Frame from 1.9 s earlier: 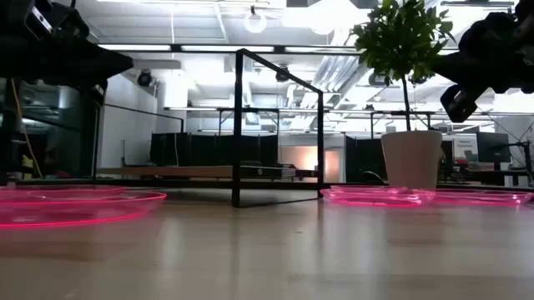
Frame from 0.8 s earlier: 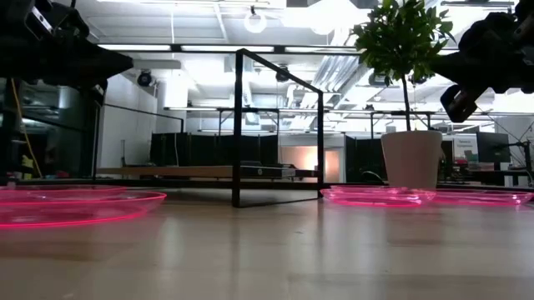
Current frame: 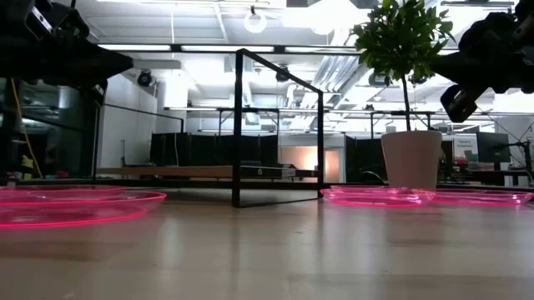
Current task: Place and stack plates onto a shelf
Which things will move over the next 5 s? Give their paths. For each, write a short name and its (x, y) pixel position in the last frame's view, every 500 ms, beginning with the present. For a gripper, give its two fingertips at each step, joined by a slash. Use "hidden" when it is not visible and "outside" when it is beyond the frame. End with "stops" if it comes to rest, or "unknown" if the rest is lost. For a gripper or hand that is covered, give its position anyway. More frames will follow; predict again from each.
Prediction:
pink translucent plate: (378, 197) (378, 197) (378, 197) (378, 197) (378, 197) (378, 197) (386, 187) hidden hidden (229, 67) (188, 135)
robot's right gripper: (434, 65)/(434, 65) (434, 65)/(434, 65) (413, 48)/(413, 48) (439, 87)/(441, 95) (431, 186)/(455, 200) (425, 206)/(440, 214) (432, 185)/(432, 185) (467, 93)/(467, 93) outside (252, 68)/(252, 68) (215, 134)/(215, 134)

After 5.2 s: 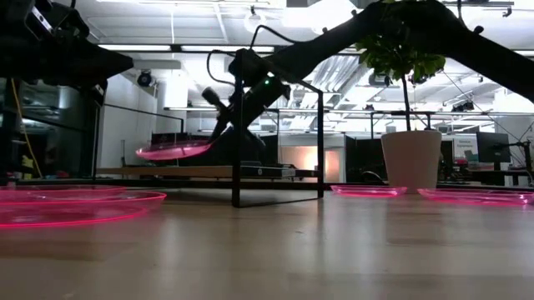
pink translucent plate: (174, 151) (164, 155) (166, 162) stops
pink translucent plate: (67, 208) (67, 208) (67, 208) (67, 208) (67, 208) (67, 208) (67, 208) (67, 208) (67, 208) (75, 195) (113, 131)
robot's left gripper: (131, 47)/(131, 47) (131, 47)/(131, 47) (131, 47)/(131, 47) (131, 47)/(131, 47) (131, 47)/(131, 47) (134, 8)/(133, 8) (81, 48)/(82, 28) outside/(16, 109) outside/(10, 168) outside/(2, 187) (34, 62)/(34, 62)
robot's right gripper: (206, 145)/(206, 145) (200, 148)/(200, 148) (197, 139)/(206, 148) (234, 112)/(244, 121) (288, 46)/(294, 63) outside/(336, 13) (334, 9)/(339, 29) (342, 27)/(347, 45) (344, 31)/(349, 48) stops

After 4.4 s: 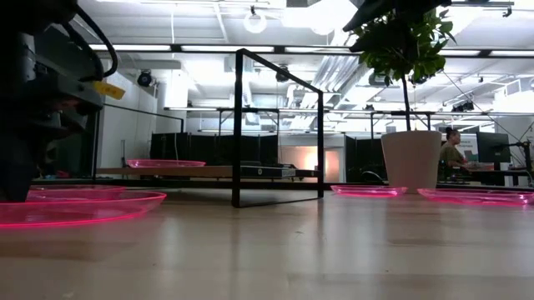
pink translucent plate: (67, 208) (106, 144) (144, 80) (211, 67) (228, 126) (235, 154) (236, 163) stops
robot's left gripper: outside/(7, 187) (27, 96)/(27, 96) (103, 72)/(103, 72) (175, 70)/(175, 70) (187, 118)/(187, 118) (194, 143)/(195, 143) (192, 146)/(200, 140) (184, 91)/(193, 78) (108, 67)/(123, 48) (105, 55)/(118, 49) (78, 134)/(89, 138)

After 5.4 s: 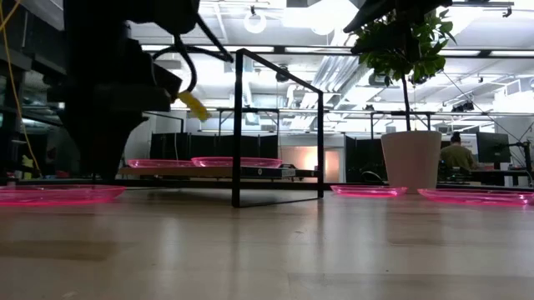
pink translucent plate: (57, 195) (56, 195) (55, 195) (58, 186) (62, 127) (88, 106) (130, 129) (171, 152) (169, 156) (167, 160) (165, 163)
robot's left gripper: (97, 154)/(107, 158) (93, 158)/(102, 165) (66, 177)/(73, 186) (81, 177)/(81, 178) (76, 82)/(76, 82) (158, 16)/(158, 16) (177, 109)/(177, 109) (183, 133)/(183, 133) (179, 134)/(179, 134) (173, 130)/(176, 134) (203, 61)/(209, 55)
robot's right gripper: (344, 32)/(350, 50) (345, 34)/(351, 51) (345, 34)/(351, 52) (345, 35)/(351, 52) (345, 35)/(351, 52) (345, 37)/(352, 53) (344, 40)/(352, 55) stops

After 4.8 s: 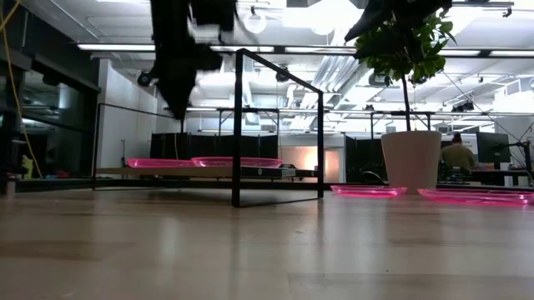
pink translucent plate: (369, 191) (369, 191) (369, 191) (367, 191) (357, 190) (346, 191) (344, 192) (343, 192) (332, 191) (326, 165) (307, 131)
robot's left gripper: (176, 109)/(180, 110) (198, 13)/outside (192, 21)/(196, 5) stops
robot's right gripper: (345, 40)/(353, 55) (392, 101)/(407, 111) (400, 166)/(417, 174) (394, 187)/(411, 194) (395, 197)/(397, 197) (375, 142)/(375, 142) (377, 160)/(379, 162) (352, 183)/(367, 194) (359, 200)/(361, 201) (357, 168)/(357, 168) (338, 120)/(338, 120)

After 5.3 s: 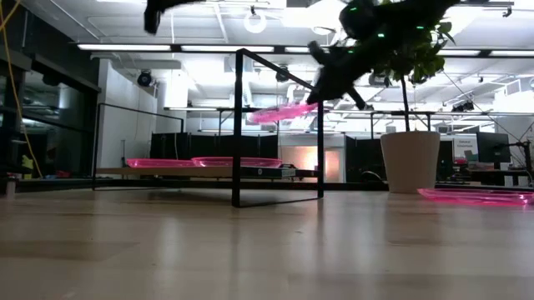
pink translucent plate: (283, 112) (247, 142) (240, 154) (236, 160) stops
pink translucent plate: (477, 197) (477, 197) (477, 197) (477, 197) (477, 197) (477, 197) (477, 197) (477, 197) (483, 186) (432, 98) (312, 68)
robot's right gripper: (306, 102)/(306, 102) (264, 125)/(264, 125) (259, 126)/(260, 127) (259, 103)/(270, 116) (325, 71)/(332, 81) (384, 70)/(392, 89) (448, 159)/(462, 165) (450, 205)/(468, 201) (466, 184)/(467, 184) (413, 59)/(413, 59) (293, 8)/(293, 8)

